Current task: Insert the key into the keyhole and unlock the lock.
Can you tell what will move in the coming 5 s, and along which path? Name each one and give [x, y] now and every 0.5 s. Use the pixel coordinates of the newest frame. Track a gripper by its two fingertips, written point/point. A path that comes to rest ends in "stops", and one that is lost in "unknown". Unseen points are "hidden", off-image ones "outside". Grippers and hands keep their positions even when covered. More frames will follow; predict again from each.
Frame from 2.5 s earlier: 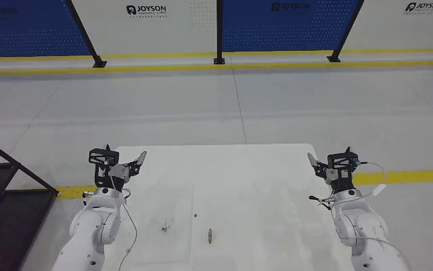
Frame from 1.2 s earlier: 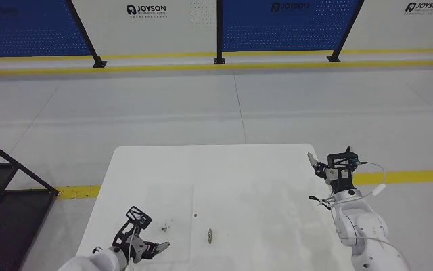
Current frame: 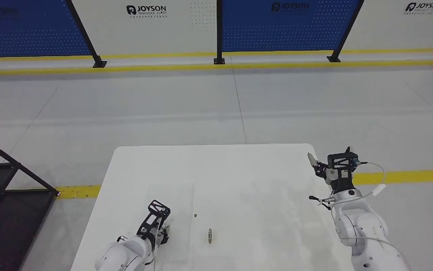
small silver key: [164, 229] hidden [168, 211] [168, 209] [168, 208] [168, 208] [168, 208] [170, 204] [176, 202] [177, 196] [185, 197]
brass padlock: [210, 236] [210, 236] [210, 236] [210, 236] [210, 236] [210, 236] [210, 236] [214, 217] [218, 198] stops
robot's left gripper: [162, 222]/[171, 228] [165, 221]/[165, 221] [171, 208]/[171, 208] [170, 204]/[170, 205] [170, 204]/[170, 205] [170, 204]/[170, 205] [170, 204]/[170, 205] [170, 203]/[171, 203] [175, 198]/[175, 198] [176, 197]/[176, 197] [174, 191]/[174, 191]
robot's right gripper: [305, 154]/[348, 149] [305, 154]/[348, 149] [305, 154]/[348, 149] [268, 179]/[306, 159] [204, 261]/[222, 216] [197, 259]/[217, 223] [203, 242]/[212, 229] [210, 220]/[211, 219] [215, 194]/[215, 193] [214, 193]/[214, 193] [220, 188]/[220, 188]

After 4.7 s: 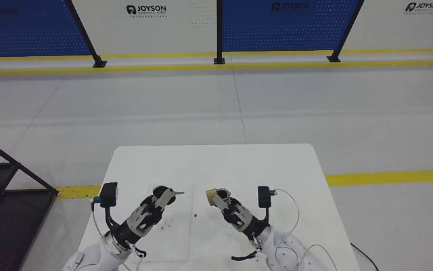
small silver key: [177, 193] [189, 199] [199, 199] [203, 197] [205, 196] [208, 196] [211, 196] stops
robot's left gripper: [173, 188]/[173, 189] [184, 196]/[184, 196] [193, 195]/[193, 195] [198, 193]/[198, 193] [200, 192]/[200, 192] [203, 191]/[203, 191] [205, 190]/[206, 193] [203, 189]/[204, 193] [206, 193]/[206, 193] stops
robot's right gripper: [212, 195]/[212, 194] [221, 188]/[221, 188] [218, 192]/[218, 191] stops

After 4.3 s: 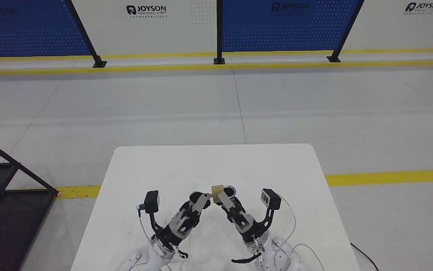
small silver key: [212, 196] [213, 197] [214, 198] [215, 199] [215, 200] [216, 201] [216, 201] [215, 201] [205, 209] [182, 230] [177, 234]
brass padlock: [222, 194] [222, 194] [223, 195] [223, 195] [224, 196] [224, 196] [225, 195] [224, 194] [211, 201] [185, 221] [178, 225]
robot's left gripper: [207, 194]/[207, 194] [208, 196]/[208, 196] [210, 198]/[210, 198] [210, 200]/[211, 200] [213, 202]/[213, 203] [213, 201]/[214, 201] [215, 204]/[215, 205] [193, 191]/[216, 214] [168, 192]/[181, 229] [149, 197]/[150, 221] [149, 197]/[151, 221]
robot's right gripper: [217, 192]/[217, 192] [219, 192]/[219, 192] [219, 193]/[218, 193] [219, 194]/[219, 193] [219, 194]/[219, 193] [219, 194]/[219, 193] [221, 192]/[221, 192] [222, 192]/[222, 191] [201, 199]/[201, 199] [171, 232]/[172, 232] [164, 233]/[181, 220]

